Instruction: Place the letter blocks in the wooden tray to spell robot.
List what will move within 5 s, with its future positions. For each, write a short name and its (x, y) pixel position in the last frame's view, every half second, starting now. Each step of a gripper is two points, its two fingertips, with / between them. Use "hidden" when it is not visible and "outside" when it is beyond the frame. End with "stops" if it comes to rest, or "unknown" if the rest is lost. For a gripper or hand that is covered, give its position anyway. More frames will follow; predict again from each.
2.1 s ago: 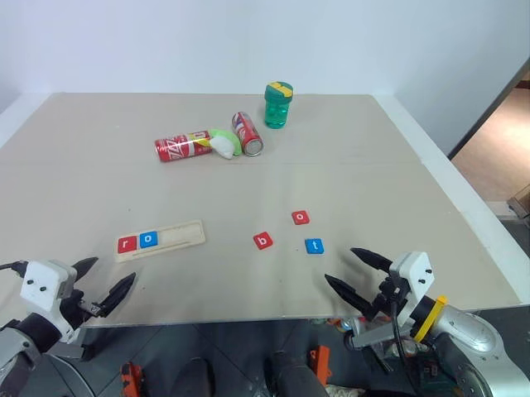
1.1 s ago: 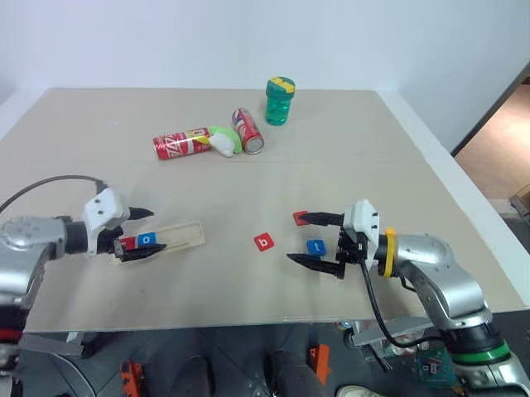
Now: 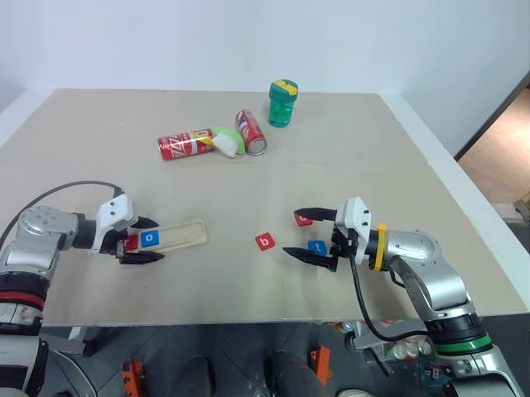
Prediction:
wooden tray: (161, 240) (191, 242) (228, 244) (240, 245) stops
red letter r block: (128, 242) (159, 242) (197, 241) (209, 240) stops
blue letter o block: (150, 238) (179, 239) (216, 240) (228, 240) stops
red letter b block: (265, 241) (273, 241) (283, 240) (290, 241) (290, 241) (291, 240) (289, 233) (265, 233) (244, 240) stops
left gripper: (159, 225)/(165, 256) (189, 227)/(192, 258) (227, 229)/(227, 259) (240, 222)/(241, 253) (243, 209)/(247, 243) (230, 233)/(243, 267) (225, 236)/(244, 269) (210, 232)/(232, 261) (196, 229)/(221, 254) (197, 235)/(221, 264) (202, 246)/(223, 280)
right gripper: (294, 212)/(282, 248) (294, 212)/(283, 248) (295, 212)/(284, 248) (296, 212)/(286, 247) (297, 210)/(289, 245) (293, 224)/(288, 249) (291, 225)/(287, 241) (267, 225)/(264, 241) (245, 230)/(244, 247) (263, 217)/(258, 237) (294, 195)/(283, 220)

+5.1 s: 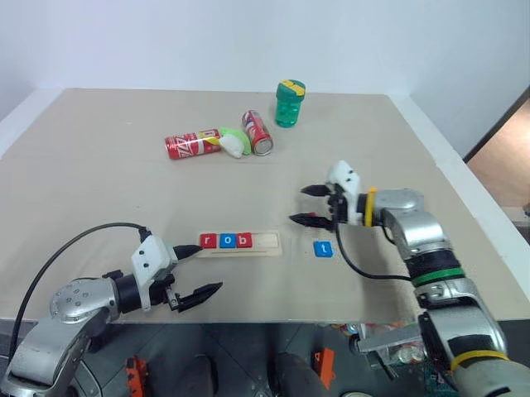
red letter o block: (309, 219) (304, 218) (304, 218) (301, 218) (301, 217) (301, 217) (292, 224) (284, 233) stops
left gripper: (203, 248)/(224, 283) (208, 247)/(227, 283) (208, 247)/(227, 283) (207, 248)/(225, 282) (213, 245)/(233, 281) (218, 243)/(238, 280) (218, 247)/(237, 283) (218, 249)/(236, 284) (220, 246)/(238, 282) (226, 240)/(243, 276) (224, 241)/(243, 278)
right gripper: (300, 190)/(288, 217) (314, 203)/(306, 230) (302, 205)/(295, 229) (304, 195)/(291, 216) (301, 201)/(288, 219) (298, 207)/(286, 221) (291, 214)/(282, 228) (289, 213)/(274, 225) (290, 203)/(275, 224) (279, 215)/(279, 247) (282, 215)/(280, 245)

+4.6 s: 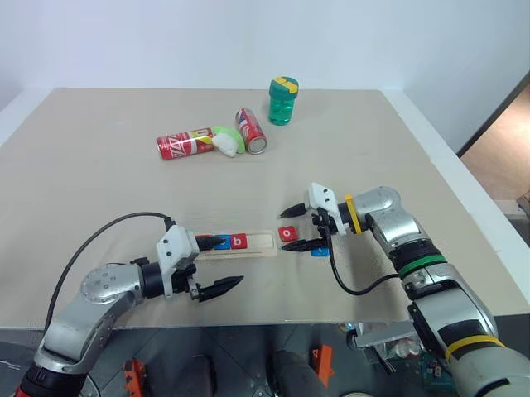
red letter r block: (202, 242) (201, 241) (204, 241) (205, 241) (203, 241) (202, 241) (201, 237) (200, 230) (200, 229) (203, 226) (203, 226)
red letter o block: (288, 233) (287, 232) (288, 232) (293, 229) (277, 223) (261, 227) (256, 236) (252, 238) (250, 238) (246, 246) (246, 247)
left gripper: (226, 240)/(244, 276) (224, 241)/(243, 278) (223, 241)/(242, 278) (222, 241)/(241, 277) (212, 240)/(231, 274) (205, 240)/(225, 272) (205, 240)/(225, 272) (205, 240)/(225, 272) (205, 241)/(224, 273) (205, 242)/(224, 275) (211, 239)/(229, 274)
right gripper: (279, 216)/(280, 248) (283, 215)/(280, 244) (286, 215)/(278, 242) (291, 218)/(283, 237) (276, 215)/(267, 231) (261, 220)/(251, 235) (256, 228)/(245, 242) (253, 229)/(242, 245) (252, 229)/(240, 245) (249, 226)/(230, 251) (265, 198)/(241, 224)

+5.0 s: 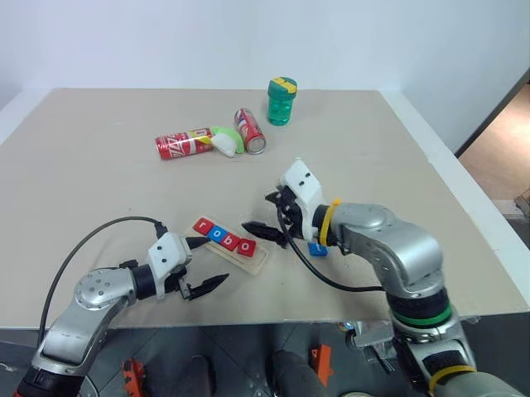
wooden tray: (227, 244) (227, 244) (227, 244) (226, 244) (226, 245) (226, 245) (226, 245) (225, 248) (229, 253) (233, 256) (235, 255)
red letter r block: (203, 226) (203, 226) (203, 226) (203, 226) (203, 226) (203, 226) (203, 226) (198, 235) (200, 253) (203, 261) (205, 260)
blue letter o block: (217, 234) (217, 234) (216, 234) (216, 234) (216, 234) (216, 234) (216, 234) (214, 240) (218, 251) (221, 256) (223, 255)
red letter b block: (230, 241) (230, 241) (229, 241) (229, 241) (229, 241) (229, 241) (229, 241) (229, 244) (233, 249) (237, 251) (239, 250)
right gripper: (265, 198)/(241, 224) (265, 217)/(253, 231) (266, 234)/(263, 237) (259, 237)/(256, 240) (252, 240)/(249, 243) (259, 246)/(256, 249) (256, 251)/(254, 254) (256, 245)/(253, 249) (258, 239)/(255, 242) (260, 236)/(258, 239) (271, 217)/(259, 231)

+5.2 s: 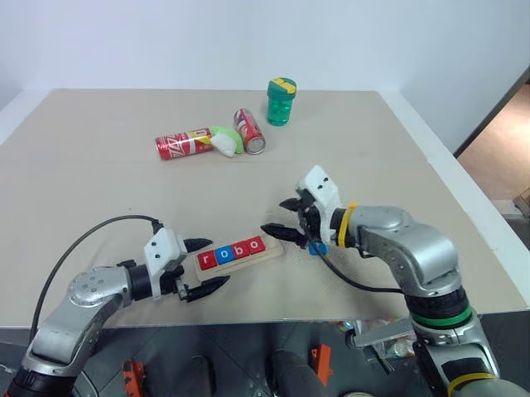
blue letter t block: (317, 247) (315, 246) (316, 246) (314, 252) (278, 222) (272, 231) (272, 235) (272, 240) (268, 241) (272, 240) (229, 233)
left gripper: (213, 241)/(230, 275) (234, 254)/(246, 298) (229, 255)/(244, 298) (226, 255)/(241, 296) (219, 241)/(238, 276) (215, 242)/(236, 274) (213, 241)/(234, 273) (210, 240)/(233, 271) (211, 239)/(234, 271) (210, 241)/(233, 273) (198, 237)/(221, 266)
right gripper: (278, 204)/(260, 227) (316, 220)/(306, 250) (311, 237)/(306, 256) (314, 245)/(306, 259) (276, 214)/(272, 232) (269, 222)/(268, 240) (268, 227)/(269, 244) (268, 231)/(270, 248) (264, 232)/(266, 250) (267, 231)/(269, 249) (226, 224)/(225, 243)

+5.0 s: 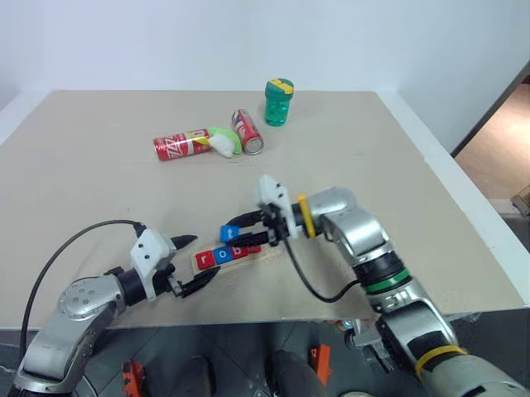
blue letter t block: (229, 233) (228, 238) (231, 243) (236, 244) (237, 245) (233, 246) (239, 247) (248, 221) (266, 234) (271, 237) (270, 239)
right gripper: (226, 224)/(225, 243) (225, 229)/(223, 247) (228, 234)/(227, 252) (233, 236)/(232, 254) (234, 237)/(232, 255) (229, 238)/(228, 256) (236, 239)/(235, 257) (245, 213)/(243, 230) (263, 225)/(262, 242) (267, 229)/(267, 246) (267, 230)/(267, 247)

